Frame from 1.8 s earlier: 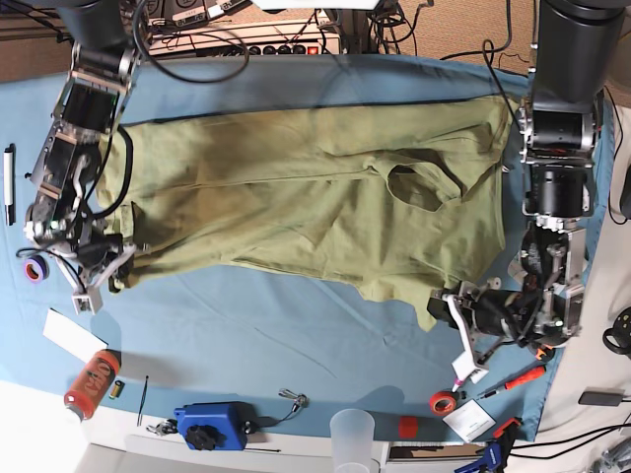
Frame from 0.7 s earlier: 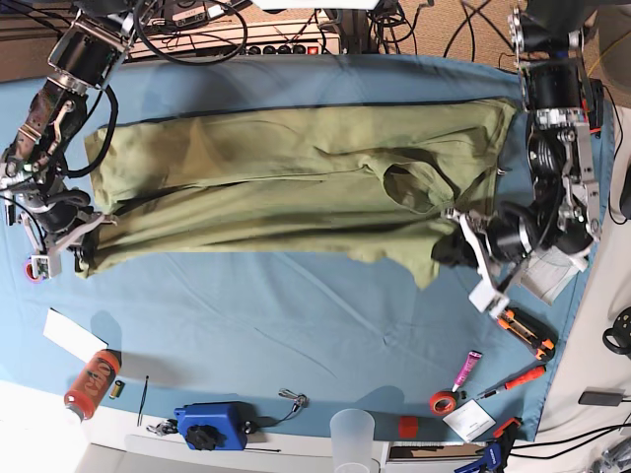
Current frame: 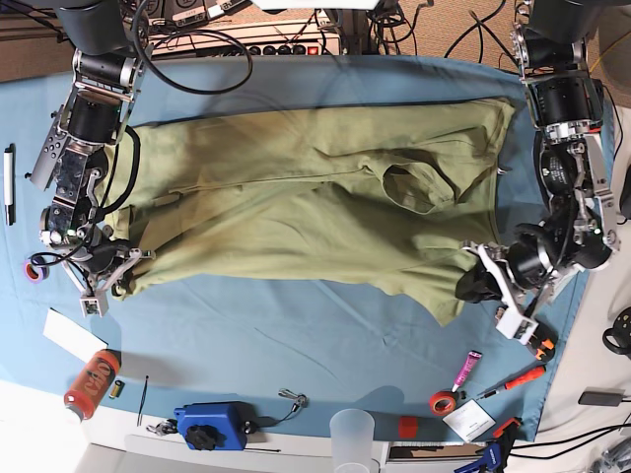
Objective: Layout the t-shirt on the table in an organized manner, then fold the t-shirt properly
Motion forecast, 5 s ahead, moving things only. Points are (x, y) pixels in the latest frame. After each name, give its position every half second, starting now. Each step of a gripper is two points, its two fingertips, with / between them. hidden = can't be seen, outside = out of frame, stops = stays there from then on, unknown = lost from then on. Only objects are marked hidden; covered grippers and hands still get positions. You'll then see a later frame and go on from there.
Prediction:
olive green t-shirt: (320, 197) (320, 201) (311, 194) (314, 181) (318, 175) (314, 173) (312, 172) (311, 171) (315, 167) stops
robot's left gripper: (461, 302)/(460, 301) (487, 302)/(486, 301) (474, 257)/(473, 256) (456, 213)/(454, 212) (459, 179)/(458, 178) (459, 192)/(457, 191) (458, 201)/(457, 201) (460, 185)/(458, 184) (468, 157)/(467, 156) (472, 152)/(454, 144) (469, 165)/(449, 153)
robot's right gripper: (127, 272)/(126, 272) (127, 281)/(126, 281) (127, 276)/(126, 276) (130, 258)/(129, 258) (112, 216)/(111, 216) (115, 229)/(114, 229) (112, 244)/(111, 244) (102, 218)/(101, 218) (117, 192)/(115, 192) (132, 186)/(120, 186) (105, 178)/(91, 177)

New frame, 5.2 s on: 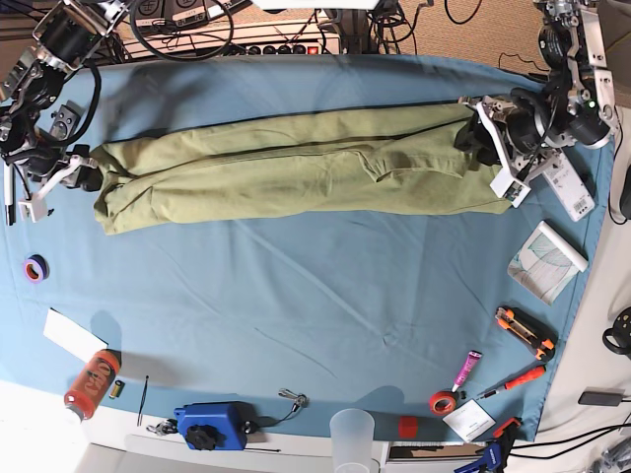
olive green t-shirt: (315, 167) (315, 167) (315, 167) (319, 167) (287, 175) (257, 181) (271, 180) (295, 179) stops
robot's left gripper: (478, 163)/(458, 152) (540, 184)/(516, 175) (539, 186)/(515, 177) (539, 188)/(515, 179) (526, 173)/(502, 166) (531, 169)/(507, 163) (566, 155)/(543, 153) (588, 159)/(565, 159) (615, 150)/(592, 154) (598, 156)/(575, 158) (509, 187)/(487, 183)
robot's right gripper: (102, 177)/(87, 176) (97, 182)/(83, 178) (120, 191)/(110, 186) (158, 195)/(149, 192) (108, 211)/(106, 210) (67, 235)/(63, 235) (120, 216)/(116, 217) (194, 207)/(190, 210) (236, 198)/(221, 209) (201, 232)/(201, 233) (177, 198)/(177, 198)

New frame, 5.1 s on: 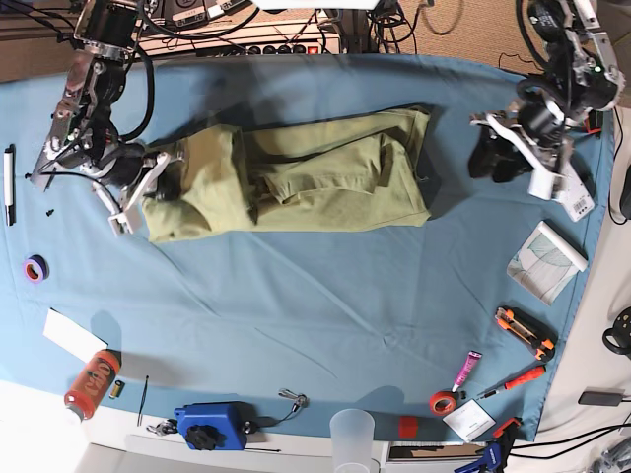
olive green t-shirt: (294, 178) (294, 178) (294, 178) (294, 178) (295, 177) (317, 175) (341, 174) (313, 181) (281, 185) stops
robot's left gripper: (496, 184)/(475, 180) (421, 190)/(394, 183) (430, 181)/(395, 170) (444, 170)/(402, 171) (406, 176)/(381, 179) (415, 170)/(410, 170) (441, 179)/(437, 178) (358, 188)/(354, 185) (261, 200)/(257, 196) (245, 226)/(224, 203) (225, 226)/(215, 215)
robot's right gripper: (178, 188)/(177, 188) (180, 188)/(179, 188) (180, 187)/(179, 187) (180, 187)/(179, 187) (180, 187)/(179, 187) (203, 224)/(193, 228) (204, 230)/(195, 233) (201, 225)/(192, 228) (196, 225)/(185, 227) (190, 223)/(178, 226) (170, 225)/(159, 226)

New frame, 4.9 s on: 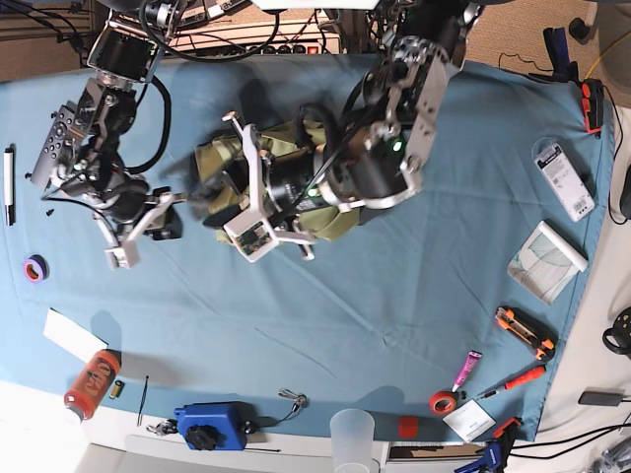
olive green t-shirt: (279, 183) (279, 182) (279, 180) (279, 180) (282, 180) (280, 180) (280, 180) (280, 180) (280, 180) (281, 180) (294, 189)
robot's left gripper: (209, 225)/(195, 204) (267, 187)/(266, 186) (256, 153)/(255, 153) (280, 198)/(280, 197) (346, 215)/(345, 214) (349, 218)/(348, 217) (348, 219)/(347, 218) (348, 217)/(347, 217) (348, 216)/(347, 215) (348, 216)/(347, 215) (350, 207)/(348, 207)
robot's right gripper: (183, 224)/(172, 226) (159, 232)/(148, 232) (187, 236)/(181, 238) (250, 231)/(247, 235) (289, 172)/(285, 175) (272, 203)/(268, 207) (221, 188)/(206, 197) (216, 185)/(202, 194) (201, 181)/(185, 190) (221, 171)/(208, 176) (239, 183)/(236, 185)

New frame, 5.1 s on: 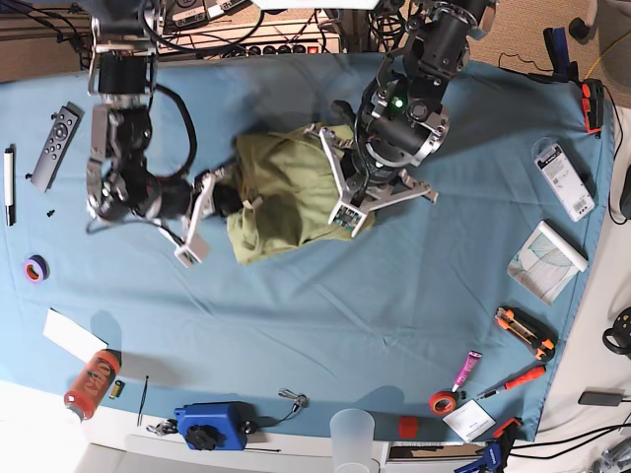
olive green t-shirt: (297, 191) (307, 213) (312, 240) (319, 241) (326, 245) stops
robot's left gripper: (350, 199)/(349, 199) (368, 186)/(367, 185) (397, 186)/(396, 185) (402, 188)/(401, 188) (401, 190)/(400, 189) (412, 194)/(412, 194) (469, 208)/(468, 207) (496, 225)/(495, 225) (508, 196)/(507, 196) (519, 159)/(518, 159) (539, 81)/(538, 81)
robot's right gripper: (238, 195)/(234, 197) (257, 241)/(254, 244) (288, 283)/(285, 287) (302, 290)/(300, 294) (329, 304)/(324, 316) (347, 335)/(346, 336) (329, 229)/(329, 229) (328, 227)/(328, 228) (316, 211)/(316, 212) (207, 164)/(206, 164) (163, 82)/(162, 82)

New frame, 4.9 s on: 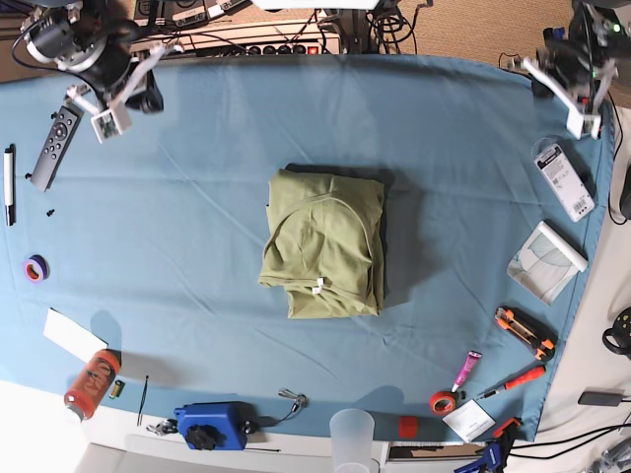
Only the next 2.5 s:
robot's left gripper: (540, 101)/(539, 101) (536, 4)/(535, 4) outside outside outside outside
robot's right gripper: (162, 99)/(161, 99) (173, 26)/(172, 26) outside outside outside outside

